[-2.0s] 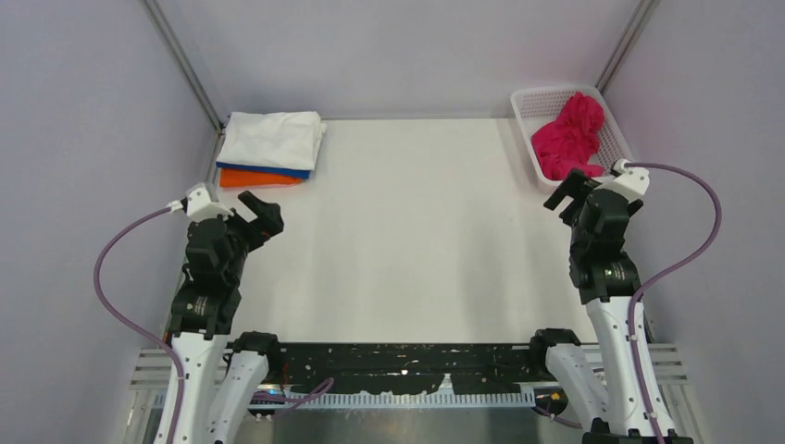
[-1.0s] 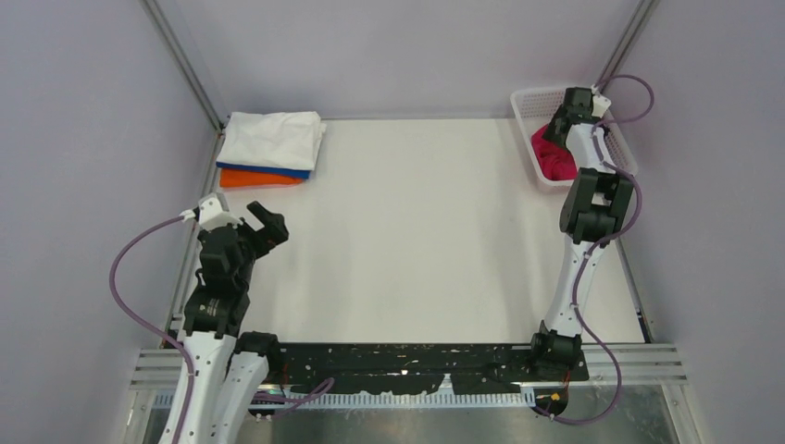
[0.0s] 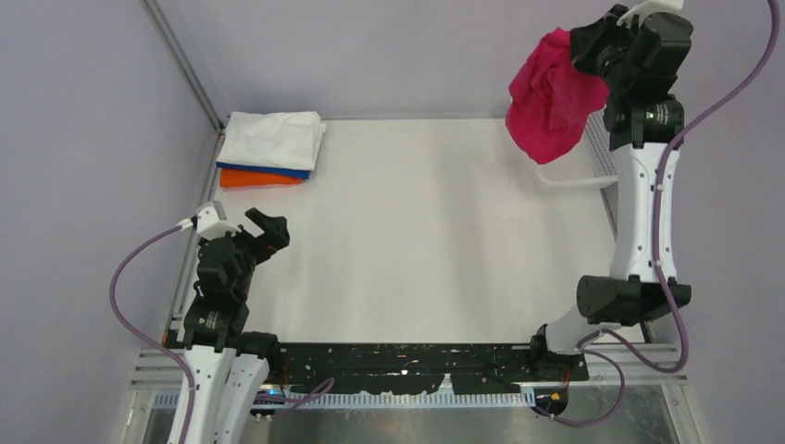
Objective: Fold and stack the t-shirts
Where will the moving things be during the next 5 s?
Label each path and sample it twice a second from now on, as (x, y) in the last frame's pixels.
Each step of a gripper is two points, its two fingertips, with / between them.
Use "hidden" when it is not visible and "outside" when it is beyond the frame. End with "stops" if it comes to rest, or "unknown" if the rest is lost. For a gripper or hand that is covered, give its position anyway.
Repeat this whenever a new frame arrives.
crimson t-shirt: (554, 96) (438, 169) (439, 234) (439, 235) (439, 236) (437, 236) (435, 237) (432, 239) (417, 238) (397, 245) (378, 283)
robot's left gripper: (251, 234)/(282, 217) (258, 239)/(287, 221) (288, 240)/(315, 223) (350, 225)/(377, 215) (371, 241)/(392, 234) (387, 241)/(387, 240) (371, 244)/(372, 244) (358, 244)/(359, 244) (330, 198)/(331, 198) (246, 204)/(247, 204) (186, 200)/(186, 200)
robot's right gripper: (572, 35)/(574, 36) (451, 103)/(452, 102) (467, 198)/(498, 191) (462, 225)/(493, 223) (469, 237)/(502, 236) (473, 240)/(507, 241) (464, 260)/(493, 262) (479, 261)/(481, 261) (509, 202)/(511, 202) (563, 200)/(565, 199) (585, 224)/(587, 222)

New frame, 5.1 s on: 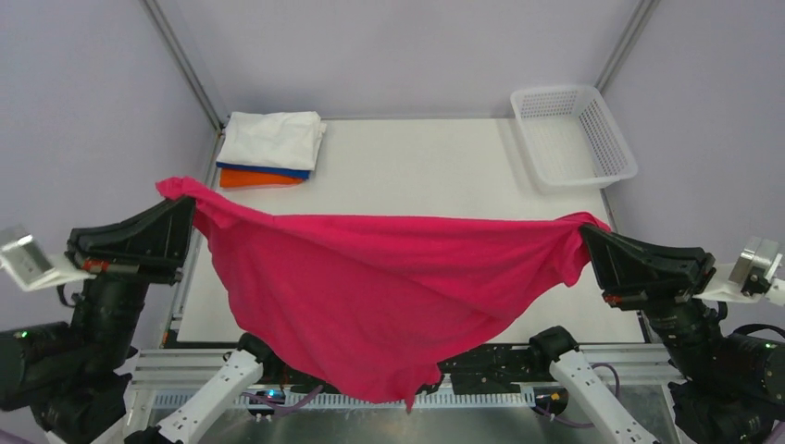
crimson t-shirt: (377, 287) (394, 272) (395, 275) (395, 276) (395, 276) (397, 275) (400, 274) (407, 272) stops
robot's left gripper: (194, 184)/(195, 185) (304, 157)/(329, 153) (306, 196)/(341, 188) (331, 244)/(361, 235) (331, 258)/(361, 248) (328, 262)/(359, 252) (329, 264)/(360, 253) (330, 280)/(362, 271) (329, 238)/(362, 230) (318, 183)/(348, 172) (330, 187)/(350, 176)
robot's right gripper: (584, 217)/(586, 215) (510, 225)/(515, 226) (497, 222)/(532, 233) (453, 285)/(481, 281) (469, 288)/(477, 287) (474, 261)/(476, 260) (496, 221)/(498, 221) (507, 190)/(509, 190) (502, 176)/(503, 176) stops

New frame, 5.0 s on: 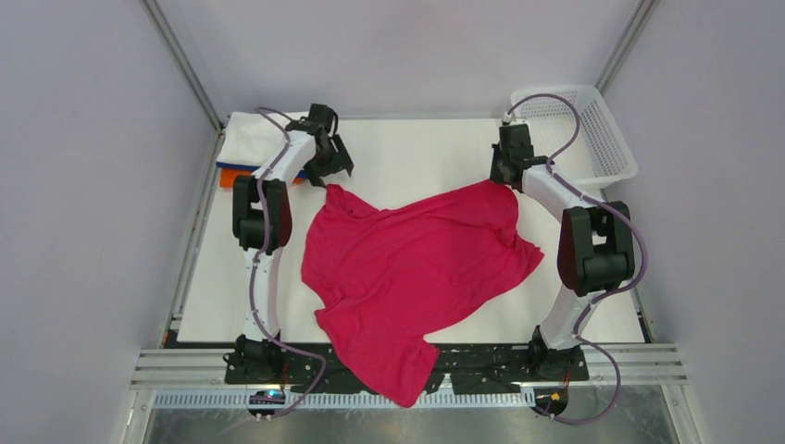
crimson t-shirt: (407, 270) (407, 270) (407, 270) (409, 261) (412, 236) (412, 226) (412, 237) (402, 263) stops
robot's left gripper: (326, 186)/(349, 174) (338, 197)/(354, 186) (348, 194)/(349, 194) (334, 164)/(335, 164) (293, 138)/(294, 137) (167, 152)/(167, 152) (210, 116)/(211, 116) (340, 130)/(350, 131) (322, 142)/(356, 140) (352, 176)/(381, 163) (349, 183)/(372, 162)
robot's right gripper: (497, 175)/(499, 176) (499, 176)/(500, 177) (502, 177)/(504, 177) (515, 164)/(517, 164) (569, 139)/(571, 139) (660, 173)/(664, 172) (628, 162)/(631, 162) (517, 161)/(520, 162) (486, 155)/(521, 158) (473, 201)/(505, 205) (470, 202)/(501, 207)

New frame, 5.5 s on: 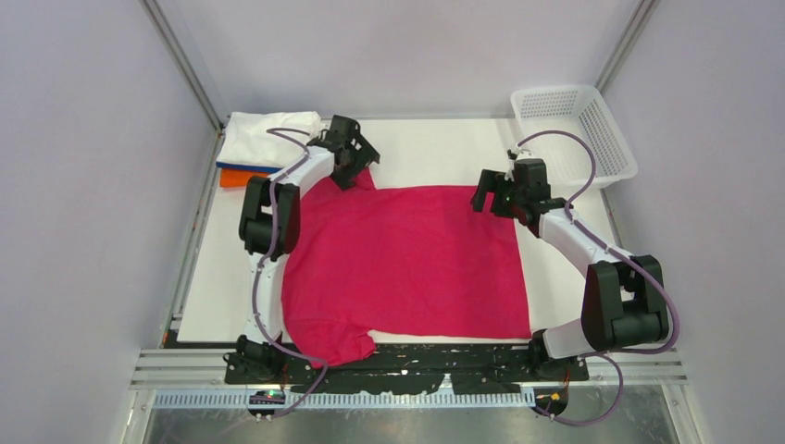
crimson t-shirt: (399, 264) (399, 264) (399, 264) (399, 264) (400, 260) (404, 242) (406, 229) stops
robot's left gripper: (355, 183)/(377, 162) (385, 170)/(406, 148) (380, 166)/(409, 152) (306, 229)/(340, 221) (319, 231)/(350, 220) (335, 200)/(363, 187) (337, 184)/(363, 169) (327, 196)/(359, 185) (313, 294)/(349, 288) (324, 322)/(343, 321) (330, 324)/(336, 324)
robot's right gripper: (472, 202)/(503, 207) (474, 202)/(505, 207) (474, 201)/(505, 207) (471, 231)/(502, 238) (466, 225)/(496, 233) (471, 203)/(498, 215) (476, 186)/(501, 199) (488, 195)/(516, 208) (505, 219)/(534, 235) (511, 225)/(541, 243) (514, 227)/(544, 245)

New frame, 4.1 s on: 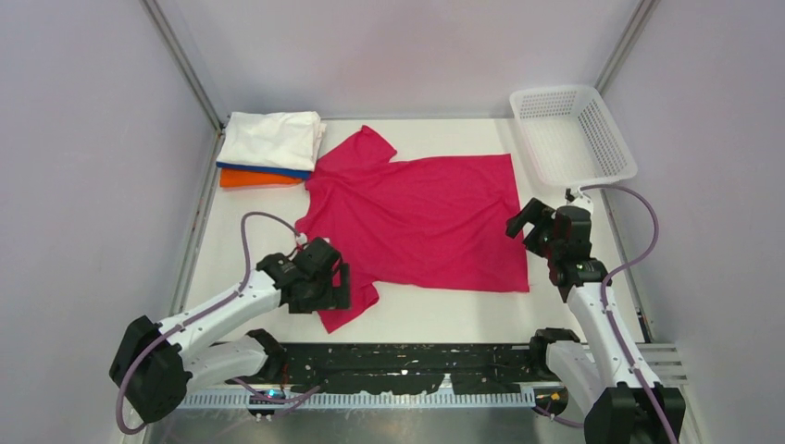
robot's left gripper: (312, 310)/(348, 307) (326, 323)/(342, 322) (334, 325)/(334, 325) (332, 338)/(333, 338) (333, 344)/(334, 344) (333, 349)/(333, 350) (342, 349)/(343, 349) (359, 300)/(360, 300) (339, 252)/(340, 252) (336, 226)/(336, 226) (339, 198)/(344, 198)
robot's right gripper: (508, 222)/(537, 239) (512, 226)/(541, 243) (515, 229)/(544, 247) (514, 266)/(542, 289) (517, 282)/(530, 294) (526, 291)/(528, 293) (523, 291)/(525, 293) (517, 273)/(518, 274) (521, 250)/(522, 252) (527, 238)/(528, 239) (520, 224)/(527, 229)

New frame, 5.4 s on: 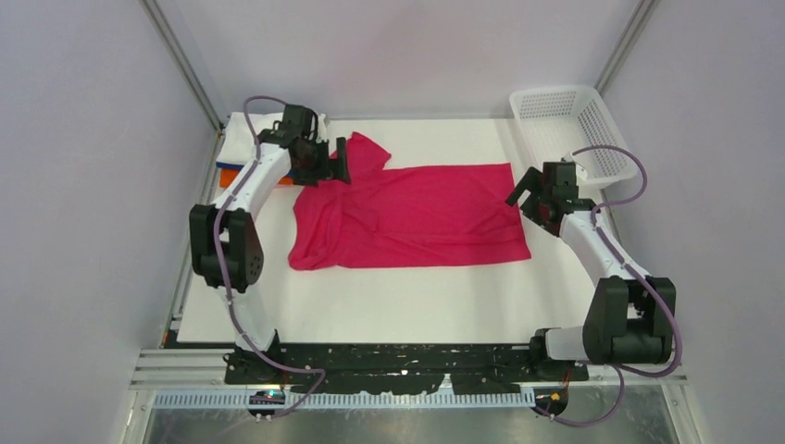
robot's left gripper: (320, 184)/(351, 181) (333, 243)/(366, 242) (292, 237)/(325, 229) (301, 235)/(333, 225) (314, 249)/(343, 236) (304, 242)/(333, 228) (301, 239)/(331, 224) (308, 238)/(339, 225) (307, 237)/(338, 223) (315, 237)/(344, 223) (319, 244)/(347, 230)
robot's right gripper: (510, 201)/(539, 221) (476, 225)/(506, 238) (475, 229)/(505, 241) (474, 230)/(504, 241) (463, 233)/(492, 244) (459, 204)/(487, 217) (460, 187)/(488, 200) (449, 227)/(479, 237) (439, 179)/(468, 189) (459, 206)/(489, 216) (463, 228)/(491, 240)

